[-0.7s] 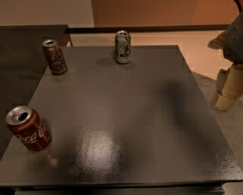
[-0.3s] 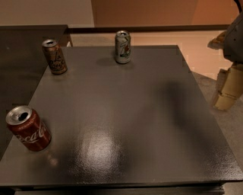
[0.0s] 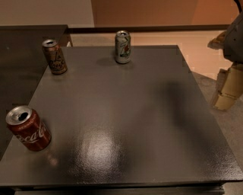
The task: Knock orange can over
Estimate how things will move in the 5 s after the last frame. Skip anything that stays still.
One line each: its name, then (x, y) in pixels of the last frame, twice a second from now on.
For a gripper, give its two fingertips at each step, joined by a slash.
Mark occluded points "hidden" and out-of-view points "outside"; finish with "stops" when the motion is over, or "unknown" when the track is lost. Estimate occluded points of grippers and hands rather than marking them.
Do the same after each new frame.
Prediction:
robot gripper: (218, 111)/(215, 94) (173, 101)/(173, 87) (145, 93)/(145, 80) (125, 87)/(125, 75) (106, 83)/(107, 70) (88, 83)/(90, 71) (73, 83)/(75, 70) (62, 80)/(66, 67) (52, 78)/(57, 64) (45, 74)/(51, 61) (43, 69)/(50, 57)

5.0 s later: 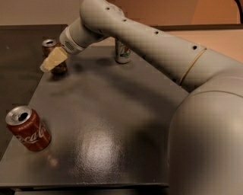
orange LaCroix can: (55, 57) (55, 57) (56, 57) (59, 57) (62, 56) (76, 59) (90, 62) (101, 67) (106, 74) (106, 79) (107, 85)
robot gripper: (43, 69)/(50, 57) (45, 64)/(49, 56) (48, 61)/(51, 55) (52, 61)/(55, 55) (55, 60)/(58, 54) (71, 63)/(73, 56) (86, 67)/(88, 59) (99, 72)/(100, 63) (104, 80)/(105, 70) (107, 87)/(103, 76) (111, 93)/(102, 78)

